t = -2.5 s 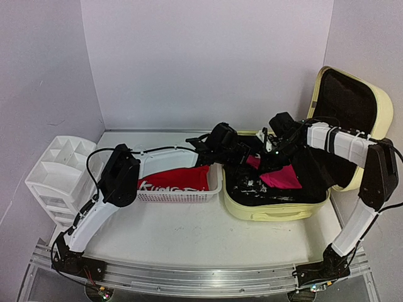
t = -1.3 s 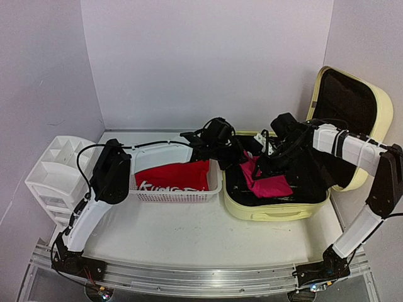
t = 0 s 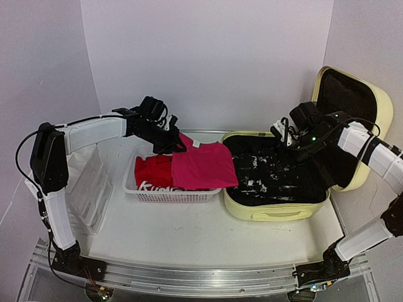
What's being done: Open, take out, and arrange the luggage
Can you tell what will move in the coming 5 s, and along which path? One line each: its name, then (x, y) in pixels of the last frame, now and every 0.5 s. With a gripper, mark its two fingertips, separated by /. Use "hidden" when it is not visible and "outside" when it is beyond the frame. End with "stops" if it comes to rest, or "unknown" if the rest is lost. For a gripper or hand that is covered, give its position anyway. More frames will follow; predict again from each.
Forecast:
folded pink t-shirt: (203, 164) (191, 168) (179, 172) (175, 172) (173, 172) stops
black and white patterned garment: (263, 179) (263, 179) (263, 179) (263, 179) (263, 179) (263, 179) (263, 179) (263, 179) (264, 178) (265, 175) (267, 171)
robot's left gripper: (184, 150)/(185, 150) (169, 160)/(170, 160) (156, 167)/(157, 167) (151, 168)/(154, 168) (133, 151)/(142, 152) (146, 187)/(150, 187) (141, 182)/(150, 183) (136, 136)/(149, 137) (132, 133)/(146, 133) (132, 133)/(146, 133) (142, 135)/(154, 131)
robot's right gripper: (266, 168)/(283, 165) (268, 169)/(285, 166) (268, 169)/(285, 166) (268, 169)/(285, 166) (267, 172)/(284, 168) (255, 182)/(271, 180) (241, 180)/(258, 175) (245, 193)/(253, 176) (246, 193)/(251, 176) (247, 180)/(250, 174) (253, 169)/(254, 167)

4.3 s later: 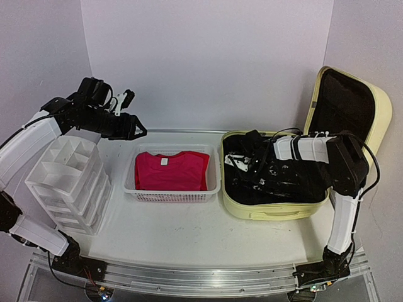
black and white patterned garment: (264, 177) (267, 172) (268, 169) (269, 169) (269, 169) (270, 169) (262, 167) (259, 166) (255, 162) (247, 143) (216, 143)
robot's left gripper: (132, 133)/(146, 133) (134, 134)/(147, 132) (174, 142)/(183, 129) (225, 157)/(235, 133) (243, 166)/(254, 142) (249, 162)/(251, 157) (245, 154)/(247, 152) (245, 151)/(247, 148) (242, 143)/(244, 141) (231, 115)/(233, 112) (193, 119)/(195, 117)
robot's right gripper: (247, 182)/(250, 174) (251, 172)/(252, 170) (257, 163)/(258, 162) (259, 165)/(260, 163) (255, 166)/(256, 165) (257, 166)/(258, 164) (264, 178)/(278, 160) (261, 188)/(276, 169) (265, 178)/(268, 175) (256, 154)/(257, 153) (224, 156)/(225, 155)

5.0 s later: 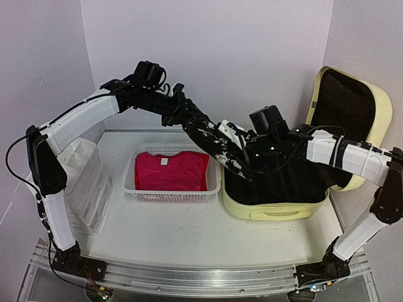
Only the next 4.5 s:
black and white patterned garment: (218, 142) (186, 156) (178, 160) (176, 163) (173, 166) (170, 169) stops
robot's left gripper: (198, 117)/(200, 115) (171, 134)/(173, 132) (162, 144)/(163, 143) (156, 156)/(158, 155) (149, 163)/(151, 162) (141, 168)/(149, 165) (134, 153)/(139, 152) (151, 183)/(152, 183) (146, 178)/(154, 179) (100, 107)/(120, 106)
robot's right gripper: (229, 154)/(230, 152) (204, 167)/(205, 165) (196, 172)/(197, 170) (193, 178)/(194, 176) (184, 185)/(194, 168) (197, 188)/(213, 177) (194, 182)/(205, 178) (195, 185)/(201, 183) (195, 183)/(208, 179) (275, 151)/(299, 147)

